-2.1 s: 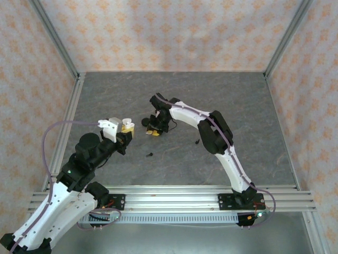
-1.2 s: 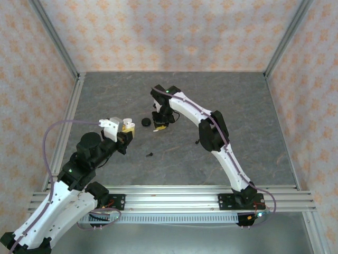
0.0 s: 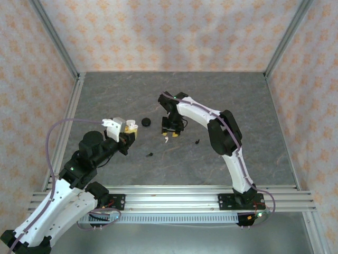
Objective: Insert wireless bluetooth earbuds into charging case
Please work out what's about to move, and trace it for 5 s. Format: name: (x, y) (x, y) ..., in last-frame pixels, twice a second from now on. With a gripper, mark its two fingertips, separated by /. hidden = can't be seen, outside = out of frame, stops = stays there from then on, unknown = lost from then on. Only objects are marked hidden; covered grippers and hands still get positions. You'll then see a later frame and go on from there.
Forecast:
white charging case: (132, 125) (131, 126) (131, 126) (132, 126) (139, 120) (147, 108) (151, 100) (153, 99) (152, 100) stops
white earbud: (167, 139) (167, 139) (167, 136) (167, 132) (171, 125) hidden (167, 91) (164, 93) (158, 98) (157, 100) (156, 102)
robot's left gripper: (133, 128)/(135, 129) (131, 129)/(134, 131) (131, 130)/(134, 131) (132, 130)/(134, 131) (141, 123)/(144, 125) (148, 110)/(150, 112) (153, 102)/(155, 104) (154, 101)/(156, 103) (154, 104)/(155, 106) stops
robot's right gripper: (165, 136)/(172, 136) (163, 138)/(169, 139) (164, 139)/(168, 139) (165, 133)/(167, 132) (170, 118)/(172, 117) (171, 93)/(173, 92) (170, 88)/(171, 87) (164, 89)/(166, 88) (158, 94)/(160, 92) (155, 97)/(156, 96) (155, 98)/(156, 96)

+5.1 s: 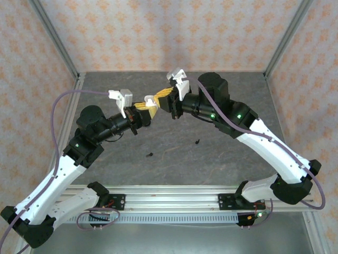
white charging case: (151, 102) (150, 102) (151, 102) (151, 101) (149, 100) (150, 99) (151, 99) (153, 99) (156, 98) (160, 98) (160, 100)
white earbud: (155, 102) (154, 103) (153, 103) (153, 103) hidden (154, 98) (155, 99) (156, 99) (159, 98) (163, 98) hidden
robot's left gripper: (153, 105)/(154, 107) (152, 105)/(154, 107) (152, 106)/(154, 107) (153, 105)/(155, 107) (151, 103)/(153, 105) (151, 102)/(153, 103) (154, 105)/(155, 107) (151, 103)/(153, 105) (157, 102)/(159, 104) (161, 101)/(163, 103) (160, 104)/(162, 106)
robot's right gripper: (156, 98)/(157, 96) (154, 101)/(155, 99) (154, 101)/(155, 100) (151, 105)/(155, 99) (149, 100)/(158, 91) (159, 84)/(165, 83) (149, 86)/(149, 86) (149, 89)/(149, 89) (156, 92)/(158, 93) (157, 93)/(158, 93) (162, 97)/(163, 96)

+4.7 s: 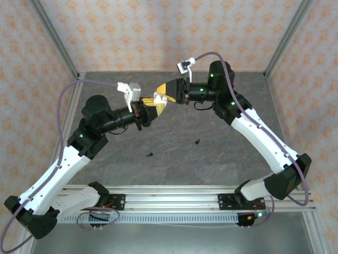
white charging case: (161, 98) (159, 102) (161, 105) (166, 104) (174, 100) (178, 104) (173, 113) stops
robot's left gripper: (161, 102)/(162, 104) (157, 104)/(159, 106) (162, 108)/(163, 109) (167, 106)/(168, 108) (175, 103)/(177, 104) (180, 107)/(182, 108) (172, 111)/(177, 112) (161, 107)/(169, 110) (138, 110)/(149, 109) (140, 120)/(152, 118) (145, 121)/(153, 121)
robot's right gripper: (158, 93)/(159, 94) (168, 100)/(168, 98) (165, 102)/(169, 100) (169, 114)/(173, 112) (185, 112)/(193, 111) (191, 114)/(200, 114) (191, 115)/(200, 116) (189, 116)/(199, 118) (186, 118)/(196, 119) stops

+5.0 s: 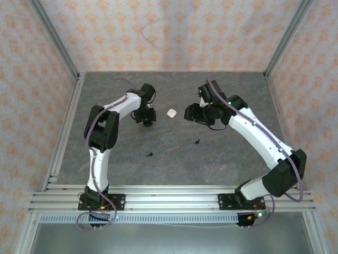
round black charging case: (147, 122) hidden (164, 121) (163, 121) (162, 122) (160, 121) (156, 107) (155, 100) (156, 96) (157, 92) (159, 103)
robot's left gripper: (145, 121)/(153, 121) (159, 123)/(165, 127) (162, 117)/(167, 123) (162, 118)/(166, 124) (160, 120)/(165, 127) (154, 114)/(163, 124) (136, 103)/(146, 99) (144, 99)/(146, 92) (154, 96)/(156, 92) (156, 88)/(157, 87) (161, 100)/(162, 101)
robot's right gripper: (186, 118)/(196, 119) (192, 117)/(200, 121) (177, 110)/(184, 114) (163, 119)/(169, 122) (160, 123)/(163, 125) (157, 123)/(159, 124) (158, 107)/(159, 108) (158, 99)/(158, 99) (157, 98)/(158, 99) (162, 94)/(167, 96) (160, 112)/(163, 110)

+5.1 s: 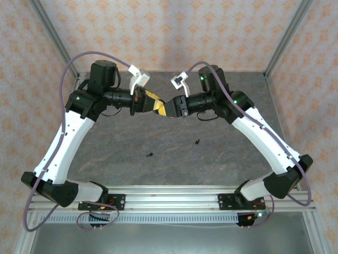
round black charging case: (159, 106) (156, 107) (154, 102) (154, 94) (156, 92) (157, 94) (158, 100) (159, 104) (161, 108) (162, 111) (163, 107)
robot's left gripper: (161, 102)/(161, 103) (157, 105)/(158, 107) (148, 93)/(155, 101) (147, 88)/(152, 91) (149, 87)/(151, 87) (152, 89)/(154, 90) (153, 96)/(153, 96) (158, 108)/(158, 108) (159, 109)/(159, 109) (156, 102)/(160, 107) (161, 105)/(164, 108)
robot's right gripper: (160, 113)/(162, 111) (159, 116)/(159, 115) (156, 108)/(156, 108) (155, 101)/(155, 100) (157, 100)/(157, 99) (158, 100)/(158, 99) (161, 99)/(162, 98) (164, 103)/(166, 98) (163, 109)/(164, 107) (164, 109)/(164, 108) (163, 102)/(164, 101)

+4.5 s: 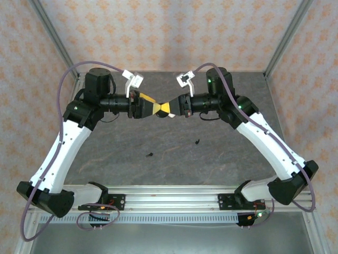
round black charging case: (162, 111) (163, 107) (164, 104) (161, 103) (148, 104) (133, 114) (125, 124) (122, 133) (120, 138) (120, 140) (120, 142)
robot's left gripper: (156, 102)/(160, 107) (161, 105)/(164, 108) (163, 105)/(163, 106) (160, 107)/(161, 107) (148, 108)/(149, 109) (132, 118)/(133, 118) (123, 127)/(125, 128) (121, 139)/(122, 139) (120, 143)/(121, 143) (120, 144)/(121, 145) (119, 146)/(120, 146)
robot's right gripper: (164, 109)/(164, 108) (163, 102)/(164, 102) (165, 102)/(166, 100) (170, 100)/(172, 98) (172, 104)/(177, 104) (157, 142)/(163, 143) (152, 153)/(160, 154) (141, 164)/(149, 167) (144, 158)/(150, 160) (145, 154)/(151, 156) (148, 153)/(155, 154)

